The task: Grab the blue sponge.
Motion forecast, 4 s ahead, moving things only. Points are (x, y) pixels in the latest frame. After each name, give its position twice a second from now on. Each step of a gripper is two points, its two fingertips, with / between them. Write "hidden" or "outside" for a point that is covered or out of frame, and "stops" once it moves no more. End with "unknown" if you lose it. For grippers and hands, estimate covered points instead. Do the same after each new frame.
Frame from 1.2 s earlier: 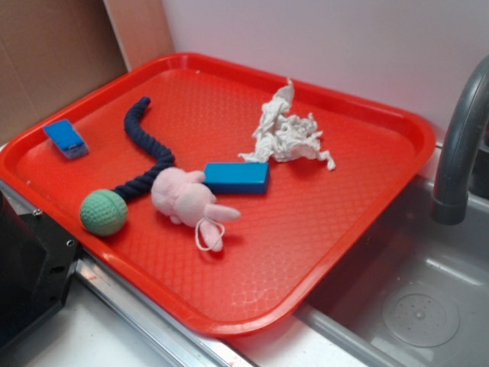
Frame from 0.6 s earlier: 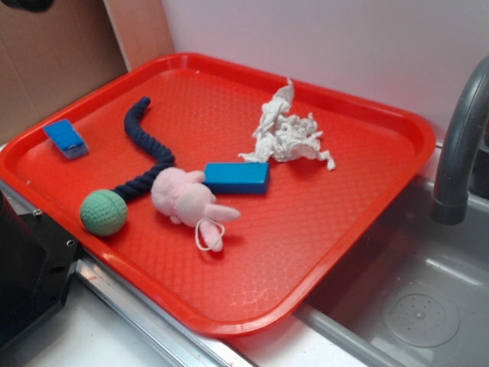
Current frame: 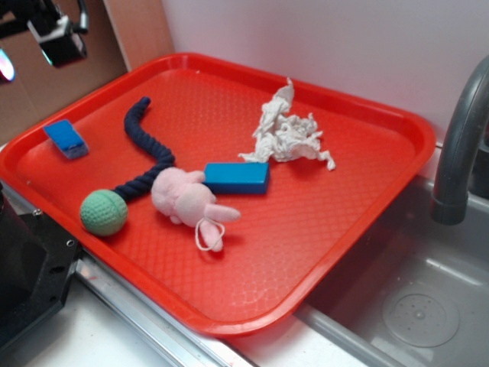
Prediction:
blue sponge: (66, 139) (66, 139) (67, 139) (65, 129) (57, 100) hidden hidden hidden (79, 0)
black robot gripper: (12, 80)/(53, 67) (30, 129)/(72, 112) (44, 143)/(79, 131) (53, 143)/(83, 137) (43, 112)/(74, 109) outside outside outside (69, 0)/(98, 4)

